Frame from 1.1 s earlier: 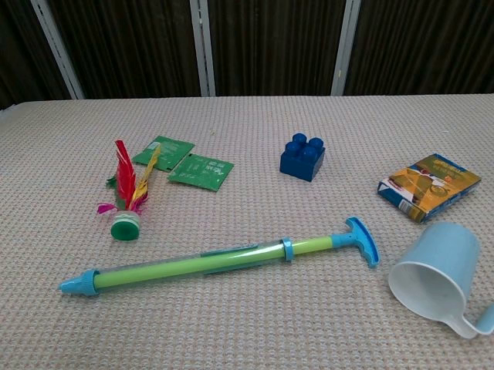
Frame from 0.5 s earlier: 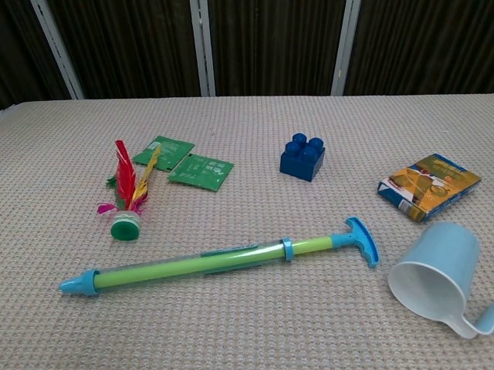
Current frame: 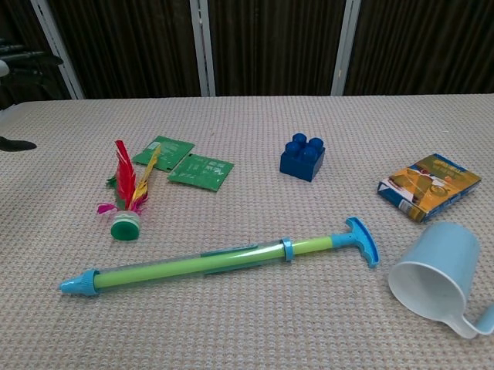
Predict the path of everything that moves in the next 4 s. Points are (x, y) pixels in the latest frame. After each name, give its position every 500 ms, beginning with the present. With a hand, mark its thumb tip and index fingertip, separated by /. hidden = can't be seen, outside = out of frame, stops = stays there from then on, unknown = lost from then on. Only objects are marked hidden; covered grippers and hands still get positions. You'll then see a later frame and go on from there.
colorful feather shuttlecock: (128, 196) (128, 196) (128, 196) (125, 196) (116, 191) (101, 189) (81, 201) (73, 205) (76, 203)
robot hand: (36, 146)/(59, 96) (89, 173)/(112, 135) (103, 185)/(125, 150) (107, 185)/(123, 158) (100, 177)/(111, 160) (68, 164)/(78, 150) (36, 165)/(45, 150) outside outside

